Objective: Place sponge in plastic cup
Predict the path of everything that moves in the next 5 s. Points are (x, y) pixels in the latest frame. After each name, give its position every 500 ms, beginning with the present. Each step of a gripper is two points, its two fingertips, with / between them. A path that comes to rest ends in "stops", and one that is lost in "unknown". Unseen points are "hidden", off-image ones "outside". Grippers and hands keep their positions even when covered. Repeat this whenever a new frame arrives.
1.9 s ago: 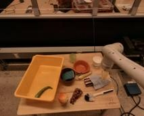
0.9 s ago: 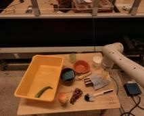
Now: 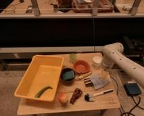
robot's right gripper: (103, 79)/(101, 66) (104, 77)/(102, 64) (101, 76)/(98, 62) (93, 75)/(89, 60) (93, 75)/(88, 61) (81, 78)/(75, 64) (78, 79)/(74, 65) (77, 79)/(75, 65) (76, 79)/(74, 65) (74, 80)/(72, 66) (73, 81)/(70, 67)

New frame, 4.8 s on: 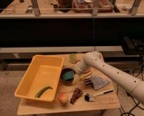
teal sponge: (68, 76) (68, 76) (68, 76) (68, 74) (71, 69) (75, 64) (78, 61) (80, 58) (80, 57) (81, 56) (81, 55)
robot's right gripper: (73, 81)/(71, 67) (72, 79)/(71, 69) (72, 77)/(71, 70) (72, 75)/(71, 68) (74, 70)/(73, 63) (79, 65)/(79, 58) (81, 61)/(81, 55) (84, 60)/(84, 53) (84, 58)/(84, 52) (84, 57)/(85, 51) (84, 57)/(85, 51)

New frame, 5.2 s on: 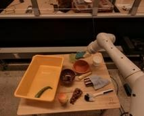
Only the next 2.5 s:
teal sponge: (81, 55) (76, 54) (74, 55) (74, 56) stops
robot's right gripper: (84, 56)/(85, 51) (79, 56)/(80, 50) (77, 53)/(78, 48) (77, 53)/(78, 47) (75, 53)/(76, 47) (74, 55)/(75, 44)

